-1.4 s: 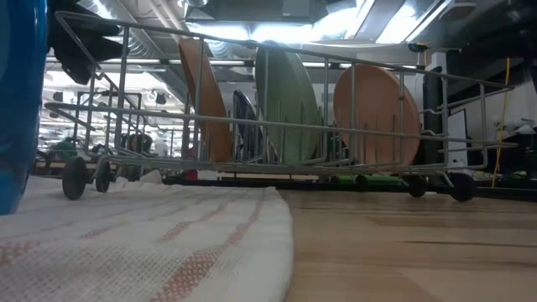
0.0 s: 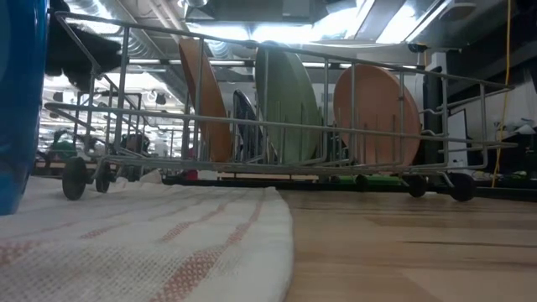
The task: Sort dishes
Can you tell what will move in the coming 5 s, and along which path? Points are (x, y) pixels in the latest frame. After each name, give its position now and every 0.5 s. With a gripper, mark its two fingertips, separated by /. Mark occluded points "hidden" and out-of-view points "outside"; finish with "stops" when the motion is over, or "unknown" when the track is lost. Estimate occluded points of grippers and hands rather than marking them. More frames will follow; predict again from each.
robot's left gripper: (128, 58)/(120, 48) (128, 61)/(120, 52) (128, 61)/(120, 52) (128, 61)/(120, 52) (133, 58)/(127, 49) (140, 71)/(140, 63) (141, 79)/(142, 73) stops
robot's right gripper: outside outside outside outside (478, 27)/(464, 43) (480, 48)/(466, 61) (480, 53)/(466, 64) (481, 57)/(466, 67) (484, 60)/(468, 67) (485, 58)/(468, 66) (469, 49)/(456, 58)

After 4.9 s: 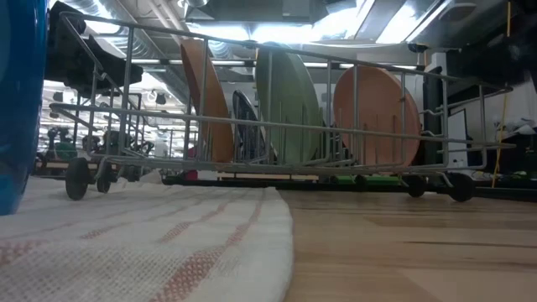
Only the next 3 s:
robot's right gripper: (477, 50)/(462, 60) (440, 49)/(434, 58) (436, 36)/(432, 47) (441, 26)/(436, 38) stops

